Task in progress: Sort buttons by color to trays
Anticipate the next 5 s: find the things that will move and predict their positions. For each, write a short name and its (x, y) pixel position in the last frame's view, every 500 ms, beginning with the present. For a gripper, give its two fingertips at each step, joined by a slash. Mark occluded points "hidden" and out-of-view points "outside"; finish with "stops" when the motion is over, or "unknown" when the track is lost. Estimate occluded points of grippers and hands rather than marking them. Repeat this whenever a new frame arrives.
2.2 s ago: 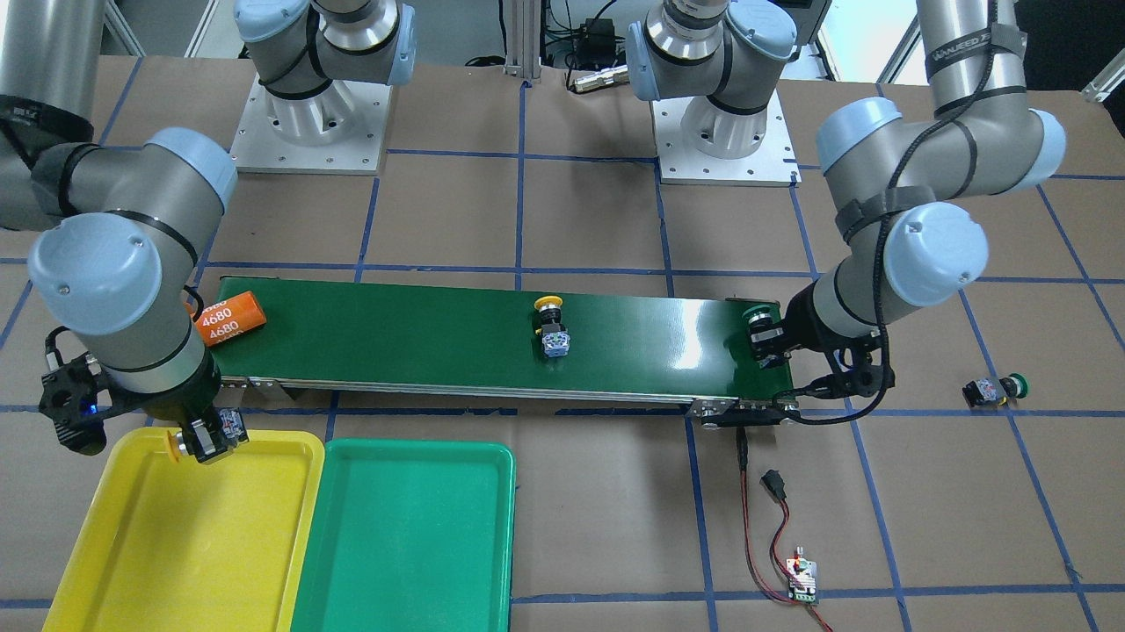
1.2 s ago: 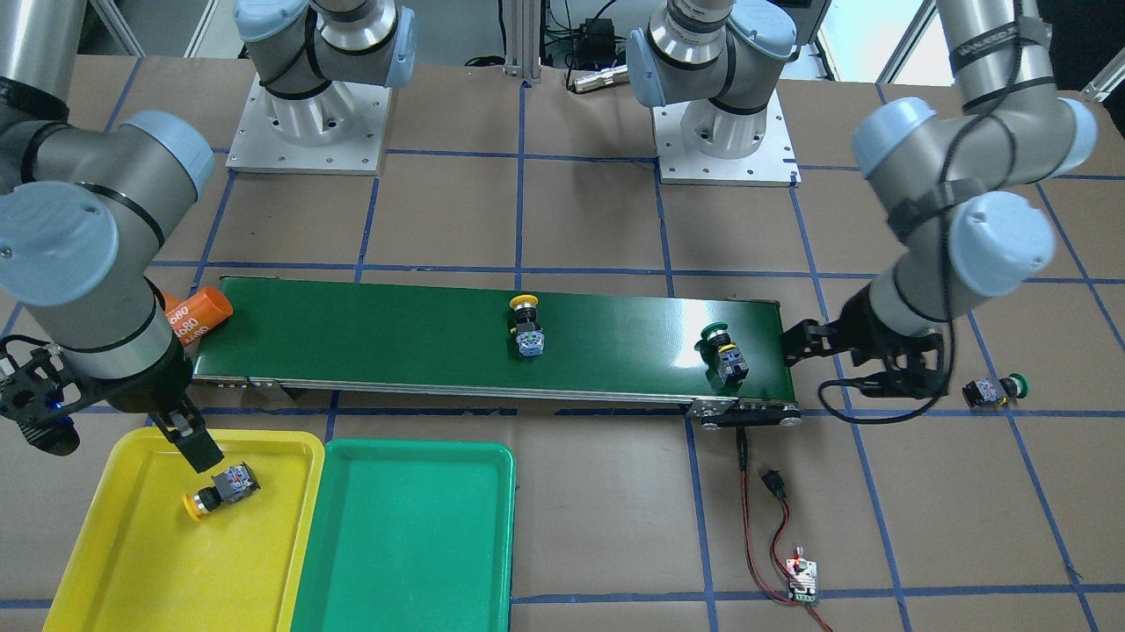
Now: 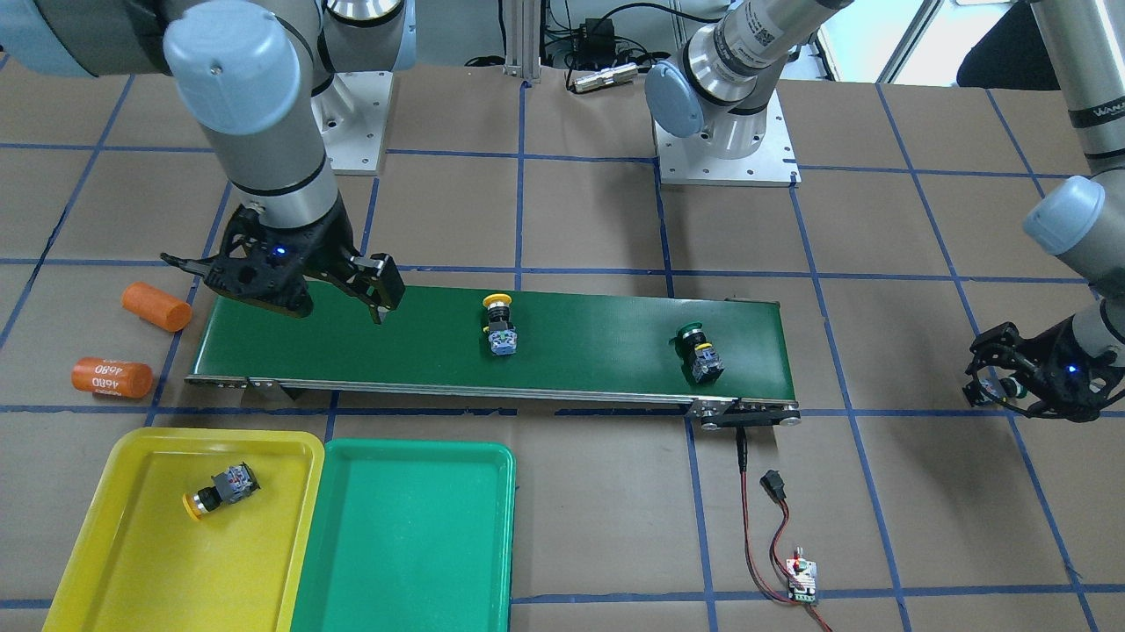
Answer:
yellow-capped push button: (499, 325) hidden hidden hidden hidden hidden hidden hidden (339, 496) (228, 534) (228, 544)
green-capped push button: (698, 353) (684, 352) (671, 351) (657, 350) (646, 349) (637, 349) (622, 349) (608, 348) (595, 348) (583, 348) (571, 347)
green-capped push button: (995, 390) hidden hidden hidden hidden (744, 343) (731, 344) (718, 346) (706, 348) (694, 348) (682, 347)
robot's left gripper: (1021, 415)/(969, 374) (1005, 413)/(958, 376) (994, 398)/(962, 379) (920, 390)/(884, 380) (785, 367)/(748, 373) (752, 351)/(718, 360) (763, 351)/(708, 366) (779, 326)/(711, 340) (789, 279)/(710, 288) stops
robot's right gripper: (403, 321)/(330, 306) (444, 328)/(374, 321) (489, 351)/(421, 352) (485, 354)/(419, 355) (476, 344)/(412, 343) (452, 336)/(419, 334) (434, 343)/(404, 341) (401, 419)/(367, 418) (386, 501)/(350, 504) (263, 535)/(225, 535) (233, 547)/(173, 544)

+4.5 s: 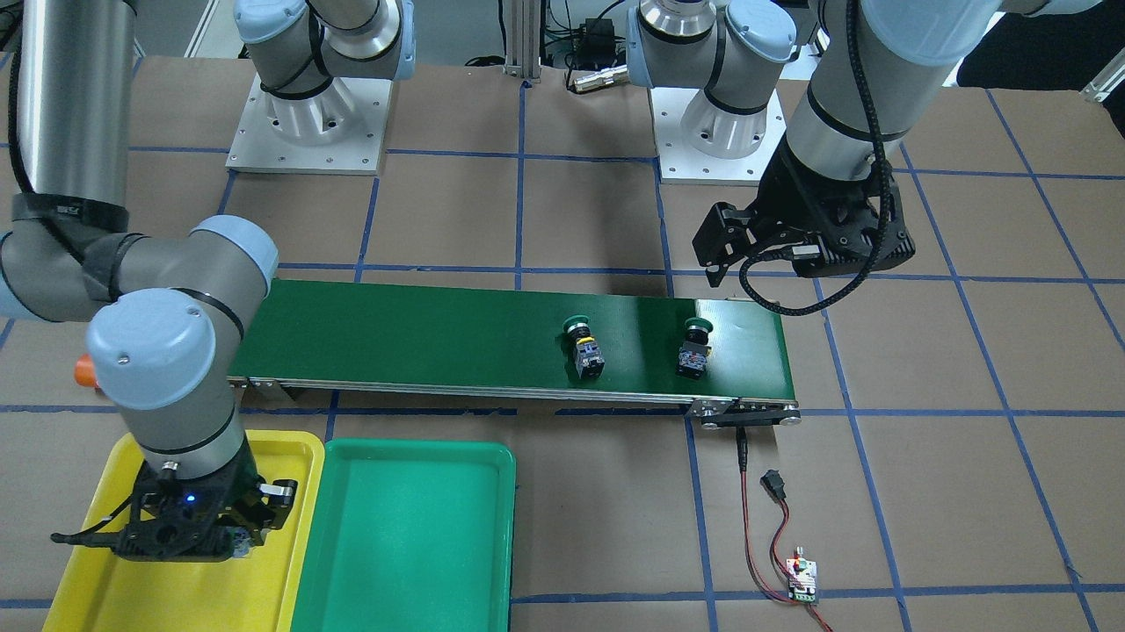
green-capped push button: (584, 348) (571, 347) (558, 346) (546, 345) (533, 344) (521, 344) (509, 344) (497, 343) (485, 343) (474, 342) (468, 342)
green-capped push button: (694, 348) (682, 347) (670, 346) (657, 346) (644, 346) (632, 346) (620, 346) (609, 345) (597, 344) (585, 344) (573, 344)
robot's right gripper: (264, 535)/(226, 535) (233, 547)/(174, 544) (238, 487)/(148, 482) (254, 330)/(158, 325) (320, 302)/(230, 301) (337, 298)/(252, 298) (358, 292)/(276, 295) (392, 286)/(312, 292) (413, 308)/(337, 313) (445, 319)/(374, 327) (472, 326)/(405, 335)

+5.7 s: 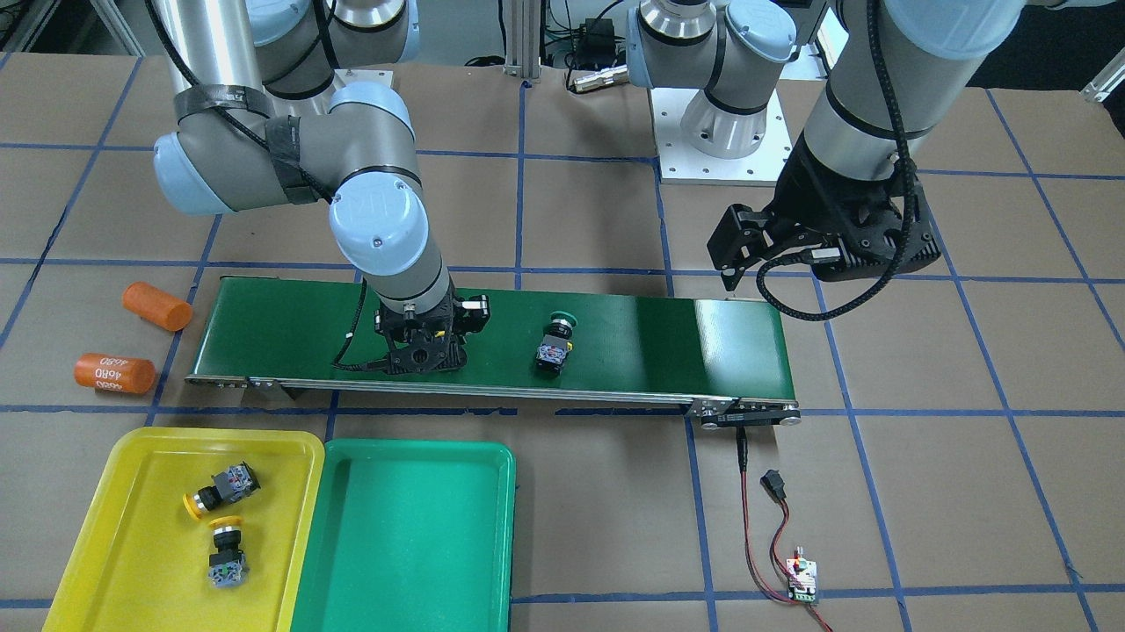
green-capped push button: hidden hidden (403, 377) hidden hidden hidden (383, 509) stops
green-capped push button: (556, 344) (544, 343) (531, 342) (518, 341) (507, 340) (495, 339) (483, 339) (471, 339) (459, 339) (446, 340) (432, 342)
robot's right gripper: (463, 336)/(425, 341) (451, 341)/(428, 344) (410, 405)/(384, 407) (390, 498)/(363, 499) (389, 496)/(361, 497) (401, 472)/(326, 473) (388, 359)/(308, 357) (399, 328)/(325, 322) (417, 327)/(346, 320) (445, 356)/(378, 346) (451, 362)/(387, 350)

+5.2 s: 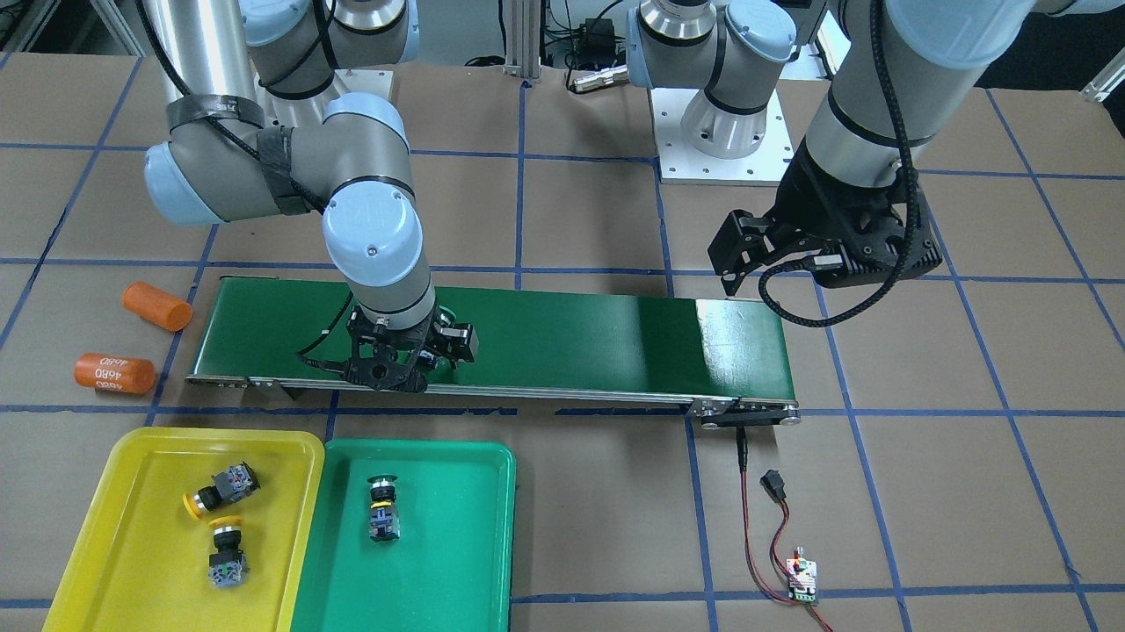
green-capped push button: (427, 342) (412, 350) (399, 356) hidden hidden hidden (420, 539) stops
robot's right gripper: (451, 361)/(391, 350) (435, 349)/(407, 343) (412, 381)/(381, 375) (416, 510)/(382, 509) (431, 539)/(385, 539) (406, 468)/(325, 466) (337, 310)/(253, 300) (323, 216)/(243, 206) (303, 206)/(221, 196) stops

